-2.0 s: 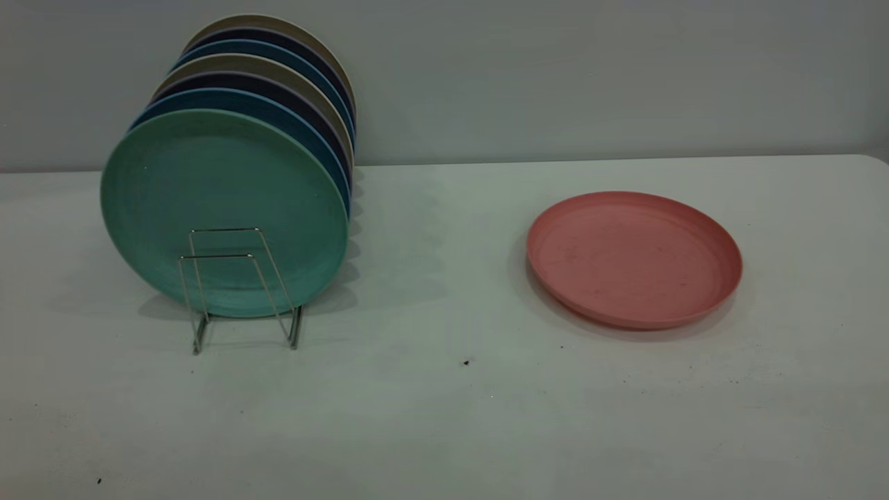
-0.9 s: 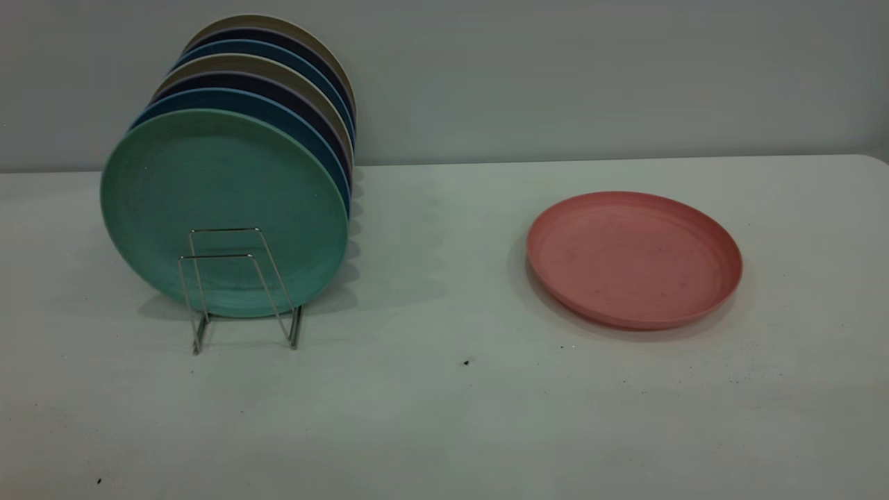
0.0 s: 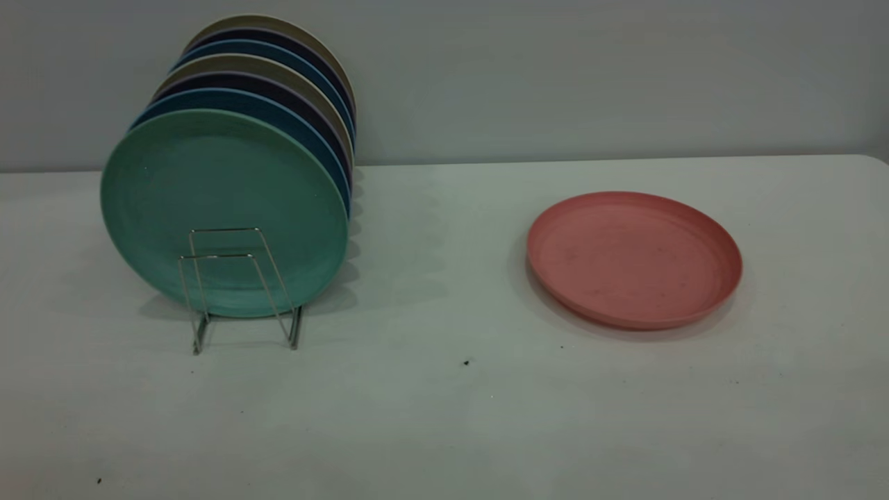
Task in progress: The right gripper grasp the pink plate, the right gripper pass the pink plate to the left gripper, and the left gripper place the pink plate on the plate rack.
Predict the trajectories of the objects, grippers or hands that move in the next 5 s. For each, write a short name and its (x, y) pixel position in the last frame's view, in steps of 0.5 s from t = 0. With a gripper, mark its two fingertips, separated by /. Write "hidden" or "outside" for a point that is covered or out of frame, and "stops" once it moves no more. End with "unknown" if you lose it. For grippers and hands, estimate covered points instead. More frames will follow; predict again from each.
pink plate: (635, 260) (635, 260) (635, 260) (635, 260) (634, 261) (633, 265) (632, 269) (618, 270) (553, 263) (460, 283) (424, 274)
robot's left gripper: outside outside outside/(36, 127) (124, 165)/(158, 138) (169, 212)/(197, 182) (156, 238)/(185, 215) (157, 239)/(185, 216) (168, 255)/(196, 229) (181, 272)/(210, 247) (179, 268)/(210, 243) (200, 282)/(229, 255)
robot's right gripper: outside outside (755, 168)/(788, 183) (739, 197)/(764, 214) (727, 229)/(753, 243) (715, 255)/(739, 270) (718, 273)/(720, 275) (712, 258)/(713, 259) (634, 253)/(635, 254) (551, 269)/(552, 269) (522, 257)/(523, 257)

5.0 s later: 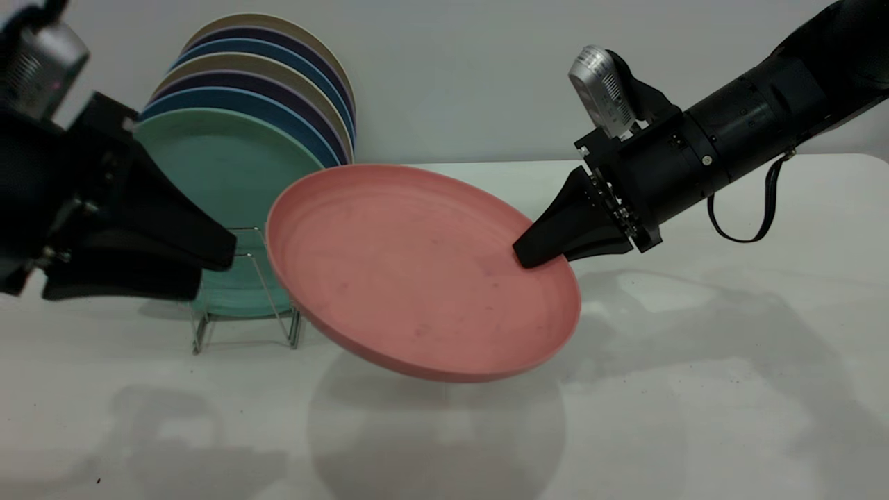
pink plate: (424, 274) (413, 278) (385, 289) (358, 299) (331, 310) (269, 249) (209, 194) (150, 139) (144, 132) (167, 151) (189, 182)
robot's left gripper: (200, 282)/(229, 255) (243, 269)/(266, 236) (261, 284)/(282, 252) (269, 278)/(276, 267) (263, 293)/(271, 284) (211, 191)/(219, 188) (91, 59)/(92, 68) (122, 27)/(118, 40) (168, 31)/(166, 44) (181, 58)/(180, 71) (195, 105)/(194, 117)
robot's right gripper: (522, 257)/(523, 257) (513, 260)/(514, 261) (467, 265)/(468, 266) (454, 237)/(458, 240) (514, 196)/(535, 227) (707, 228)/(732, 258) (786, 247)/(827, 262) stops

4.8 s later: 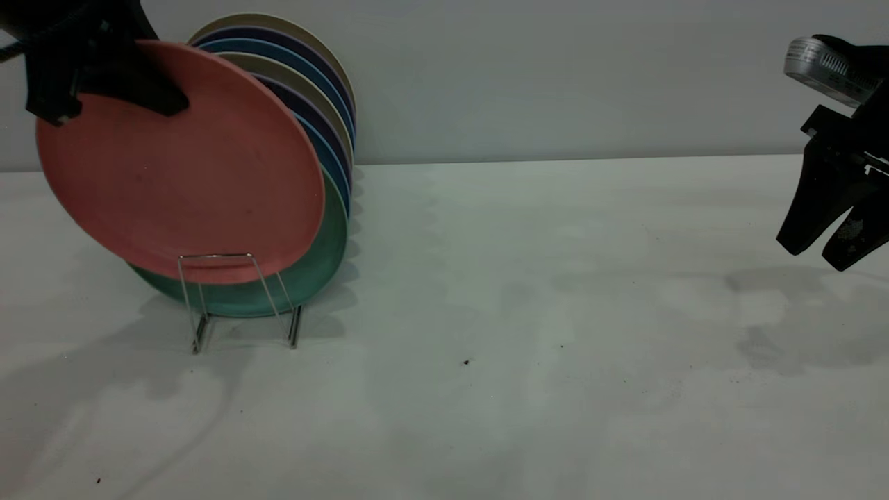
pink plate: (181, 162) (201, 211) (213, 236) stops
robot's left gripper: (191, 89)/(189, 101) (198, 119)/(198, 131) (185, 116)/(186, 158) (107, 41)/(140, 56) outside outside outside outside outside outside outside
robot's right gripper: (785, 245)/(827, 260) (785, 245)/(827, 260) (785, 245)/(827, 261) (785, 234)/(829, 244) outside outside outside outside outside outside outside

